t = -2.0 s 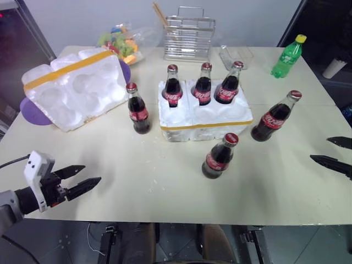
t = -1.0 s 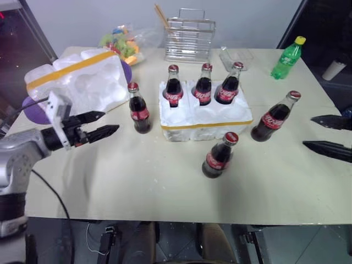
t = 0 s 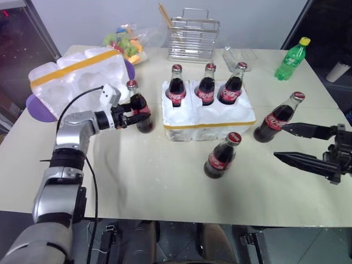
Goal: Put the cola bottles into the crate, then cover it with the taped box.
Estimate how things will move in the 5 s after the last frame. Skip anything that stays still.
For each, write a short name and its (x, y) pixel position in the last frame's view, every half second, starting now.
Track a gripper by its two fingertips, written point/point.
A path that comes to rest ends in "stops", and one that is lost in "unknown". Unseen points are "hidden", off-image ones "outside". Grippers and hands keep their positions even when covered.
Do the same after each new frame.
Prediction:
glass cola bottle: (140, 108) (147, 89) (162, 98) (177, 107) (174, 108) stops
glass cola bottle: (219, 157) (219, 157) (219, 157) (219, 157) (219, 157) (220, 153) (221, 149) (225, 110) (215, 97) (208, 105) (206, 105)
left gripper: (139, 105)/(150, 114) (151, 89)/(159, 102) (165, 95)/(172, 111) (179, 101)/(185, 119) (157, 92)/(159, 113) (159, 108)/(156, 135) (170, 119)/(169, 147) (175, 123)/(177, 151) (175, 121)/(177, 149) (175, 121)/(177, 148) (178, 120)/(180, 147)
right gripper: (281, 127)/(273, 154) (278, 129)/(269, 154) (273, 131)/(263, 155) (268, 133)/(256, 155) (257, 147)/(246, 171) (241, 145)/(232, 166) (224, 138)/(217, 157) (219, 103)/(211, 117) (209, 91)/(200, 103) (217, 101)/(206, 112) (285, 119)/(262, 125)

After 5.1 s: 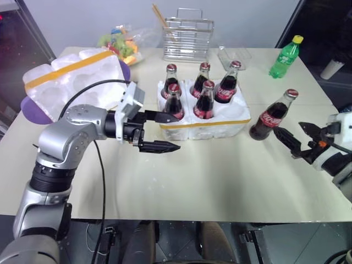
glass cola bottle: (274, 118) (274, 115) (274, 110) (271, 90) (248, 99) (234, 104) stops
left gripper: (179, 120)/(180, 147) (178, 115)/(181, 143) (176, 114)/(180, 142) (171, 114)/(177, 142) (167, 113)/(173, 140) (125, 109)/(132, 134) (14, 111)/(26, 127) (20, 105)/(28, 115) (34, 107)/(40, 113) (44, 105)/(52, 120) (45, 110)/(47, 115)
right gripper: (299, 123)/(273, 127) (290, 116)/(268, 120) (278, 106)/(258, 112) (266, 85)/(250, 92) (245, 90)/(231, 100) (253, 84)/(233, 98) (279, 76)/(262, 94) (277, 86)/(261, 102) (284, 89)/(267, 103) (286, 87)/(268, 102) (283, 91)/(265, 106)

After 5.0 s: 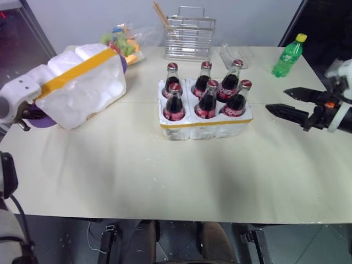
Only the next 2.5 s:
white foam box with yellow tape: (76, 84) (91, 34) (190, 19) (219, 37) (215, 79) (211, 86)
left gripper: (45, 110)/(47, 115) (54, 66)/(56, 71) (122, 32)/(123, 38) (150, 47)/(151, 53) (157, 72)/(157, 82) (143, 88)/(147, 118)
right gripper: (283, 91)/(265, 106) (293, 92)/(274, 107) (295, 100)/(276, 113) (294, 103)/(274, 114) (295, 102)/(274, 113) (293, 110)/(273, 122)

